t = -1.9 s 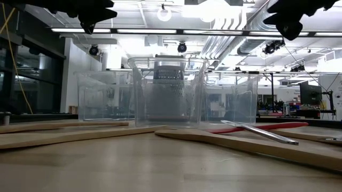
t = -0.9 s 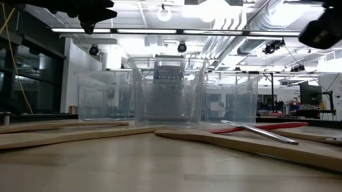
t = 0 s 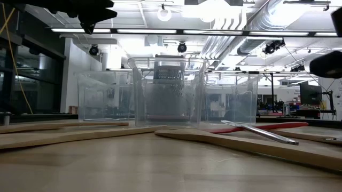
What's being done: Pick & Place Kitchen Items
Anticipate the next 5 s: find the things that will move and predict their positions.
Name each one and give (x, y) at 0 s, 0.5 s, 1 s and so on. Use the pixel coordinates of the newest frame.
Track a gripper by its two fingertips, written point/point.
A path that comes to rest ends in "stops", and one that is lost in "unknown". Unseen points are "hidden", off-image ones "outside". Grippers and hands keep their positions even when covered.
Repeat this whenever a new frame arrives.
metal utensil with red band: (336, 139) (336, 139) (336, 139) (334, 129) (328, 80) (305, 19) (250, 3) (224, 2) (196, 4) (174, 5) (171, 4)
robot's left gripper: (117, 13)/(113, 4) (117, 13)/(113, 4) (117, 13)/(113, 4) (117, 13)/(113, 4) (117, 13)/(113, 4) (117, 13)/(113, 4) (117, 13)/(113, 4) (117, 13)/(113, 4) (122, 10)/(122, 2) (150, 4)/outside (171, 8)/outside
robot's right gripper: outside outside outside outside outside (296, 16)/(293, 20) outside outside outside outside outside

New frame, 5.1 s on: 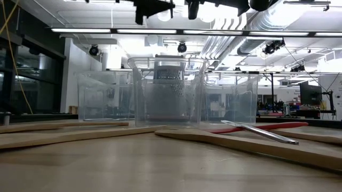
metal utensil with red band: (172, 4) (173, 3) (173, 4) (171, 6) (148, 17) (123, 44) (109, 78) (108, 100) (111, 119) stops
robot's left gripper: (174, 5)/outside (175, 3)/outside (177, 0)/outside (176, 2)/outside (147, 17)/(148, 16) (123, 53)/(124, 52) (113, 80)/(114, 80) (109, 91)/(111, 91) (108, 88)/(112, 87) (113, 63)/(117, 61) (115, 47)/(119, 44)
robot's right gripper: outside outside outside outside outside/(193, 4) (204, 5)/(205, 14) (206, 13)/(208, 21) (207, 16)/(208, 24) (207, 16)/(209, 24) (207, 16)/(209, 24) (211, 27)/(214, 36)

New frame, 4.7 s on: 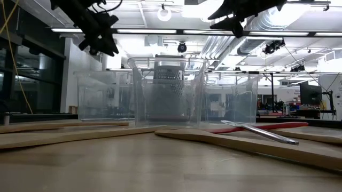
silver metal knife: (259, 132) (259, 132) (259, 132) (259, 132) (259, 132) (259, 132) (259, 132) (260, 132) (262, 132) (262, 132) (256, 99)
robot's left gripper: (114, 55)/(118, 52) (121, 41)/(123, 38) (120, 24)/(122, 19) (118, 15)/(119, 10) (118, 10)/(117, 4) (112, 15)/(111, 8) (105, 8)/(103, 1) stops
robot's right gripper: (208, 19)/(210, 27) (216, 28)/(219, 39) (227, 21)/(233, 34) (242, 43)/(254, 54) (243, 105)/(263, 112) (243, 124)/(263, 129) (240, 125)/(254, 127) (242, 139)/(251, 139) (248, 140)/(253, 141) (251, 142)/(255, 142) (242, 109)/(246, 110)

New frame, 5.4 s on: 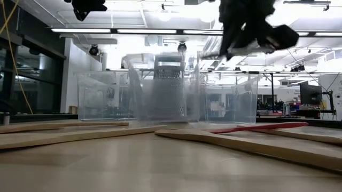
silver metal knife: (236, 53) (243, 35) (253, 66) (265, 58) (251, 35) (228, 18) (200, 9) (188, 2) (181, 2) (175, 1) (165, 3)
clear plastic bin: (164, 88) (181, 79) (169, 91) stops
robot's left gripper: (106, 9)/(104, 2) (112, 8)/(111, 1) (112, 9)/(111, 2) (112, 9)/(111, 2) (112, 9)/(111, 2) (120, 3)/outside outside outside outside (168, 3)/outside (169, 3)/outside
robot's right gripper: (222, 58)/(225, 60) (230, 41)/(232, 43) (239, 72)/(241, 73) (248, 65)/(251, 66) (247, 35)/(250, 36) (215, 17)/(217, 19) outside outside outside outside outside

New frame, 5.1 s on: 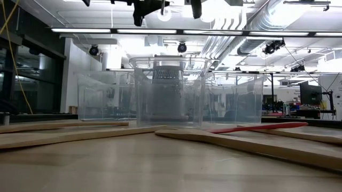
silver metal knife: (162, 3) (162, 3) (161, 3) (150, 20) (131, 46) (115, 68) (110, 77) (108, 117) stops
robot's left gripper: (169, 2)/outside outside outside (162, 12)/(163, 9) (128, 57)/(129, 56) (113, 77)/(115, 76) (108, 84)/(109, 83) (105, 84)/(108, 83) (112, 59)/(115, 58) (109, 29)/(112, 26) (113, 16)/(115, 13)
robot's right gripper: outside outside outside outside (202, 0)/(204, 10) (208, 16)/(212, 24) (212, 23)/(217, 30) (213, 25)/(218, 31) (218, 22)/(220, 30) (238, 21)/(234, 30) (254, 44)/(246, 52)

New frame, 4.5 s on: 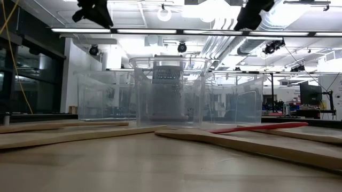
red spatula: (258, 127) (258, 127) (258, 127) (258, 127) (258, 127) (256, 127) (255, 127) (252, 119) (256, 62) hidden hidden
robot's left gripper: (109, 29)/(112, 26) (113, 16)/(115, 13) (112, 11)/(113, 8) (109, 12)/(111, 8) (109, 12)/(111, 8) (109, 11)/(111, 8) (109, 11)/(111, 8) (109, 11)/(111, 7) (107, 7)/(108, 2) stops
robot's right gripper: (238, 21)/(234, 30) (254, 44)/(246, 52) (269, 104)/(259, 105) (309, 117)/(296, 114) (295, 127)/(282, 123) (296, 134)/(282, 130) (293, 134)/(287, 133) (300, 130)/(296, 130) (335, 67)/(331, 72) outside outside

